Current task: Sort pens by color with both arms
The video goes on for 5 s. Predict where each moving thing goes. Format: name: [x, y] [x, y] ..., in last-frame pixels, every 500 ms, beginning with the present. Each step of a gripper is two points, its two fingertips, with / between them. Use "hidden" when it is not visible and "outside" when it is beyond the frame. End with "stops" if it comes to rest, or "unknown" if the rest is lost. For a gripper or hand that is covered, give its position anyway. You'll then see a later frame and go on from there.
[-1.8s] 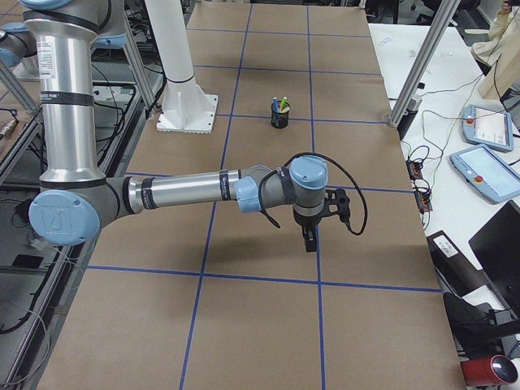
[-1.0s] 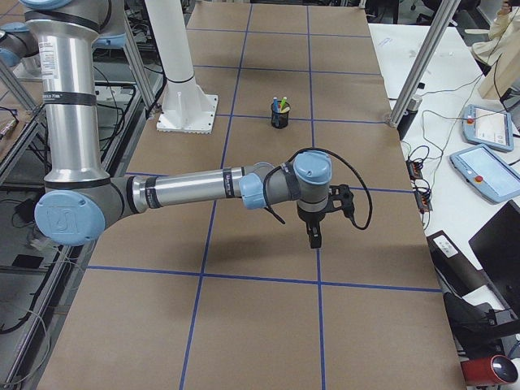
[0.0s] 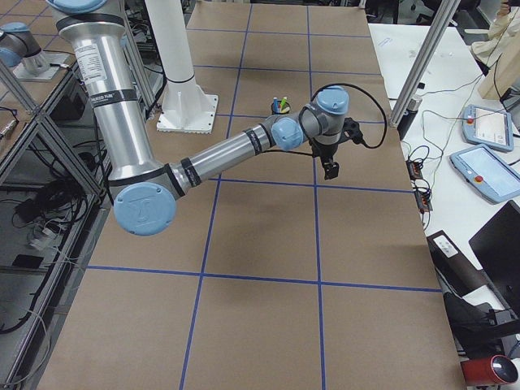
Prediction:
robot's right gripper: [315, 158]/[327, 178] [303, 116]/[313, 133] [294, 92]/[300, 107] [296, 79]/[300, 92] [293, 74]/[295, 86] [288, 80]/[290, 89] [279, 87]/[282, 95] [274, 89]/[277, 96] [275, 89]/[278, 95] [275, 95]/[278, 100] [273, 99]/[276, 103]

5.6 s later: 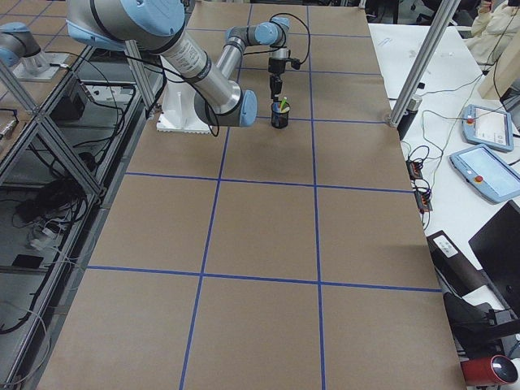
blue marker pen: [277, 111] [277, 111] [277, 111] [277, 111] [277, 111] [277, 111] [278, 110] [278, 109] [277, 98] [276, 86] [298, 85]
robot's right gripper: [273, 100]/[275, 103] [273, 102]/[275, 104] [273, 102]/[275, 104] [274, 101]/[276, 103] [275, 101]/[276, 103] [275, 102]/[276, 103] [275, 102]/[276, 103] [276, 99]/[277, 100] [276, 87]/[277, 88] [275, 76]/[276, 78] [289, 66]/[290, 68]

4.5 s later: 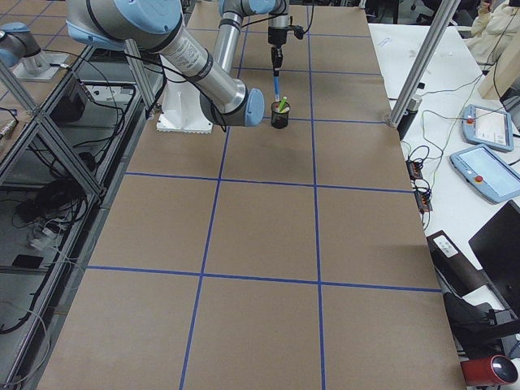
blue marker pen: [276, 86] [298, 85] [319, 84] [330, 93] [338, 109] [346, 125] [351, 137] [349, 138] [337, 149] stops
robot's left gripper: outside outside outside [300, 2]/[301, 5] [300, 20]/[303, 22] [296, 34]/[300, 39] [296, 40]/[301, 46] [297, 41]/[301, 47] [297, 42]/[301, 48] [299, 44]/[303, 50] [299, 49]/[307, 55]
robot's right gripper: [275, 76]/[276, 78] [289, 66]/[290, 68] [315, 72]/[316, 74] [339, 96]/[340, 98] [351, 111]/[352, 113] [353, 124]/[354, 126] [347, 131]/[348, 134] [345, 132]/[346, 134] [342, 132]/[344, 138] [335, 132]/[340, 147] [336, 146]/[342, 162]

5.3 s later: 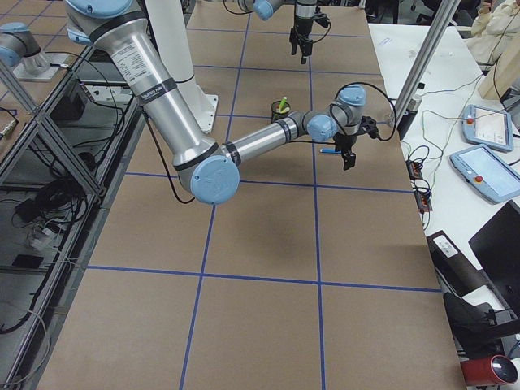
robot's left gripper: [295, 55]/[303, 63] [289, 69]/[299, 79] [285, 84]/[296, 96] [280, 93]/[290, 105] [275, 99]/[284, 111] [275, 103]/[282, 114] [274, 104]/[281, 113] [274, 103]/[279, 111] [274, 104]/[278, 110] [273, 103]/[275, 107] [271, 101]/[274, 105]

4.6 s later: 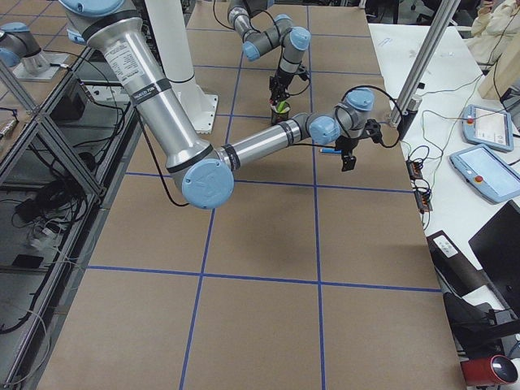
white marker with red cap: [279, 115] [279, 115] [279, 115] [279, 115] [279, 115] [279, 115] [279, 115] [278, 113] [277, 112] [272, 105] [280, 102]
robot's left gripper: [272, 102]/[274, 105] [271, 101]/[274, 105] [271, 101]/[273, 105] [271, 101]/[273, 105] [271, 101]/[273, 105] [269, 102]/[270, 106] [268, 103]/[269, 106] [268, 104]/[268, 106] [266, 101]/[266, 103] [261, 95]/[261, 97] [256, 86]/[257, 88]

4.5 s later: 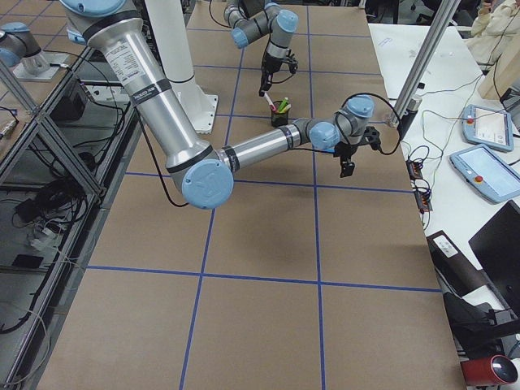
white marker with red cap: [272, 105] [280, 102] [288, 100] [301, 101] [324, 110] [330, 119] [336, 128] [337, 129] hidden hidden [328, 141]
robot's left gripper: [261, 95]/[261, 97] [256, 86]/[257, 88] [267, 86]/[267, 87] [294, 95]/[294, 97] [315, 106]/[315, 108] [323, 116]/[323, 118] [323, 124]/[323, 126] [325, 125]/[325, 127] [324, 124]/[324, 130] [323, 118]/[322, 127] [321, 97]/[320, 106]
robot's right gripper: [336, 158]/[342, 176] [335, 160]/[341, 179] [334, 163]/[339, 182] [332, 168]/[337, 187] [334, 172]/[338, 192] [339, 170]/[344, 190] [342, 169]/[346, 190] [342, 168]/[346, 189] [342, 166]/[346, 187] [342, 158]/[345, 178] [336, 139]/[338, 158]

